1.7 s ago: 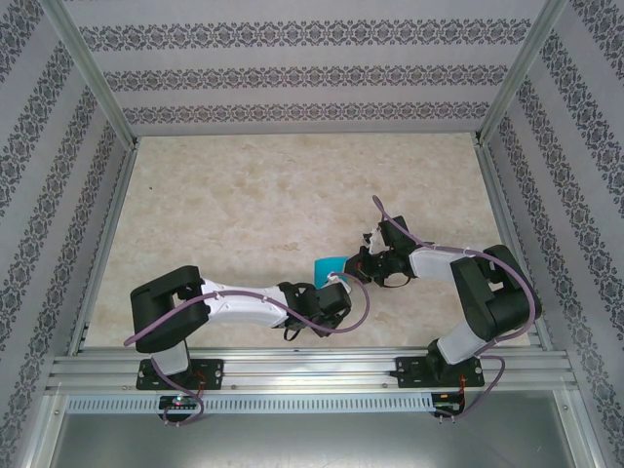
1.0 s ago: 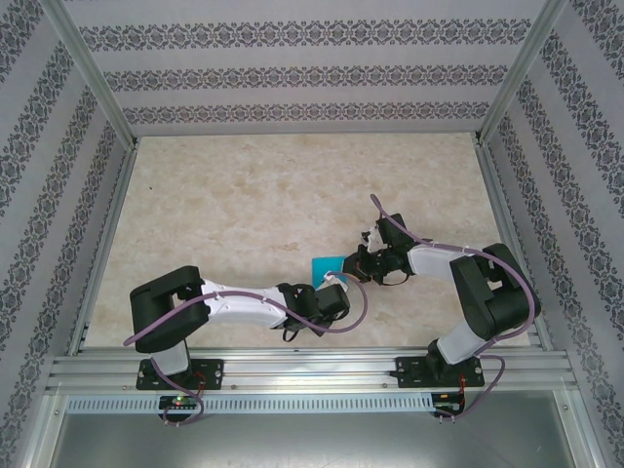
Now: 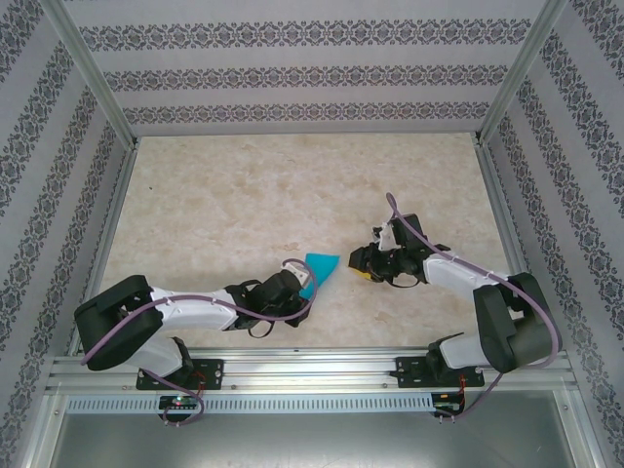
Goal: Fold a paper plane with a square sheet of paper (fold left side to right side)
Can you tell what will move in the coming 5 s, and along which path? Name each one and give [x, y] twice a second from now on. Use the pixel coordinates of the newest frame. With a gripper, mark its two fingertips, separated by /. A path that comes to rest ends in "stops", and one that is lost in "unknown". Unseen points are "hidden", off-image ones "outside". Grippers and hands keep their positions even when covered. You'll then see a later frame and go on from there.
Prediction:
robot's left gripper: [302, 304]/[307, 306] [309, 299]/[311, 300] [312, 299]/[312, 299] [314, 298]/[314, 298] [313, 298]/[314, 298] [310, 298]/[317, 299] [304, 283]/[316, 284] [296, 272]/[308, 270] [306, 271]/[313, 269] [308, 269]/[308, 268] [308, 269]/[308, 269]
robot's right gripper: [346, 266]/[353, 271] [334, 278]/[341, 282] [323, 283]/[331, 287] [319, 281]/[326, 285] [316, 277]/[323, 281] stops

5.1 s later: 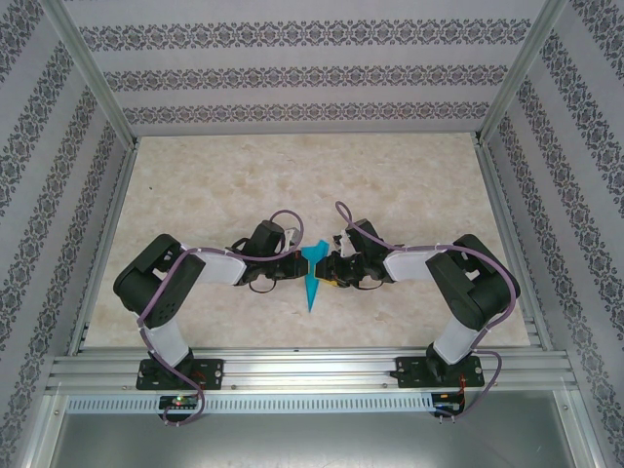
robot's right gripper: [314, 277]/[320, 280] [318, 273]/[325, 277] [317, 265]/[320, 266] [313, 267]/[315, 269] [313, 269]/[315, 270] [313, 269]/[315, 270] [316, 270]/[318, 272] [314, 261]/[317, 262] stops

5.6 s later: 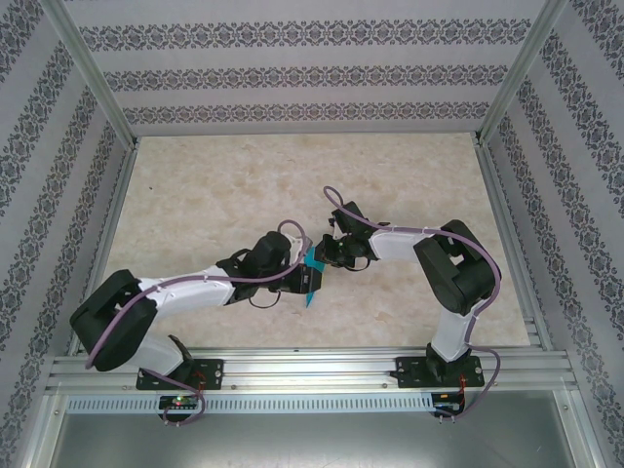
robot's left gripper: [316, 281]/[322, 281] [312, 295]/[319, 296] [313, 298]/[319, 298] stops
robot's right gripper: [316, 259]/[320, 260] [316, 259]/[319, 260] [316, 259]/[319, 260] [321, 255]/[323, 256] [319, 275]/[319, 275] [316, 276]/[316, 276] [316, 277]/[317, 277] [316, 275]/[317, 276] [320, 263]/[320, 264] [323, 252]/[324, 253] [334, 235]/[336, 236]

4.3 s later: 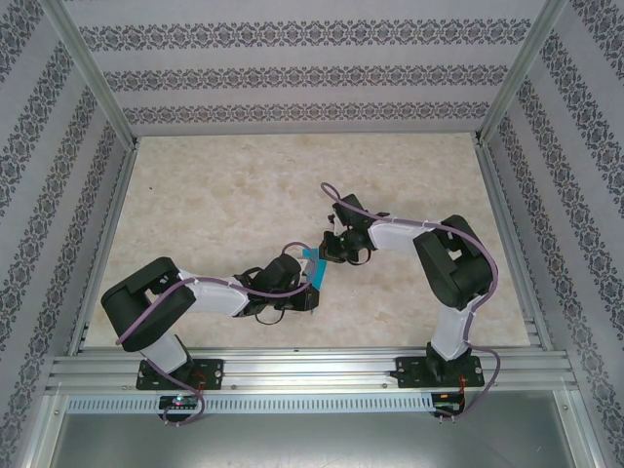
robot's left gripper: [314, 301]/[317, 301] [314, 301]/[317, 301] [314, 301]/[318, 301] [314, 302]/[317, 302] [316, 305]/[319, 306] [318, 311]/[321, 312] [318, 322]/[321, 323] [308, 323]/[312, 324] [321, 300]/[324, 300] [318, 305]/[322, 305] [317, 305]/[320, 306]
robot's right gripper: [322, 257]/[323, 257] [330, 240]/[331, 240] [340, 229]/[342, 229] [317, 260]/[319, 261] [318, 264]/[320, 264] [318, 266]/[320, 267] [318, 266]/[320, 267] [319, 260]/[321, 261] [319, 260]/[321, 261] [319, 260]/[321, 261] [325, 253]/[327, 254]

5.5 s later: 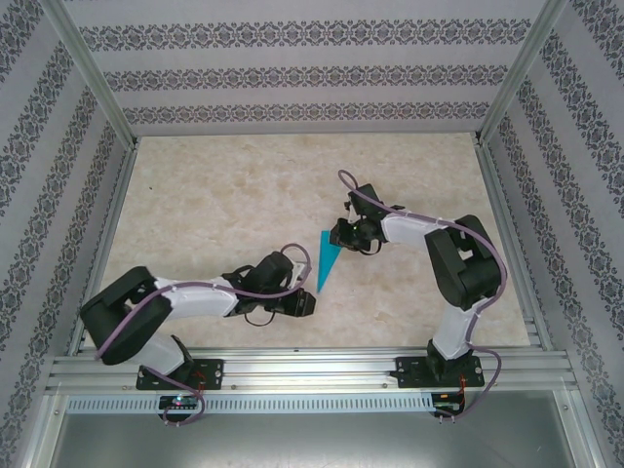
teal folded paper: [329, 253] [328, 254] [327, 252] [322, 239] [340, 255] [343, 260] [342, 261] [342, 261] [345, 262] [352, 260] [355, 261]
robot's left gripper: [308, 306]/[314, 307] [274, 264]/[291, 265] [262, 268]/[283, 268] [249, 263]/[275, 263] [246, 264]/[272, 263] [243, 266]/[270, 265] [236, 269]/[266, 268] [234, 272]/[265, 270] stops
robot's right gripper: [331, 242]/[337, 244] [325, 239]/[343, 241] [334, 262]/[337, 262] [324, 242]/[324, 242] [351, 266]/[355, 268] [349, 252]/[363, 252] [329, 269]/[346, 264] [332, 273]/[347, 268] [338, 271]/[344, 269] [351, 262]/[351, 262] [355, 268]/[356, 268]

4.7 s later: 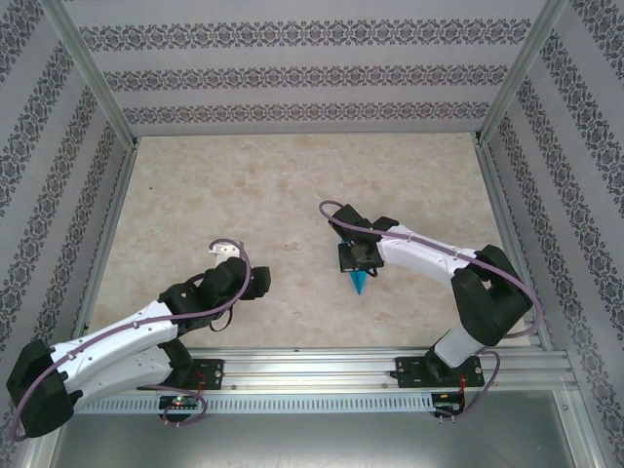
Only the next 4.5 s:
teal folded paper: [355, 258] [356, 262] [351, 259] [343, 235] [338, 214] stops
robot's left gripper: [231, 273]/[262, 272] [230, 274]/[261, 272] [229, 273]/[262, 271] [225, 269]/[260, 266] [221, 271]/[257, 269] [220, 271]/[256, 269] [220, 271]/[256, 269] [206, 258]/[244, 255] [164, 235]/[202, 223] [152, 237]/[189, 225]
robot's right gripper: [354, 263]/[354, 263] [354, 270]/[358, 270] [352, 274]/[355, 274] [342, 240]/[343, 240] [336, 224]/[338, 224] [337, 227]/[342, 227] [336, 224]/[345, 224] [352, 209]/[368, 208] [412, 216]/[450, 224] [430, 210]/[464, 223]

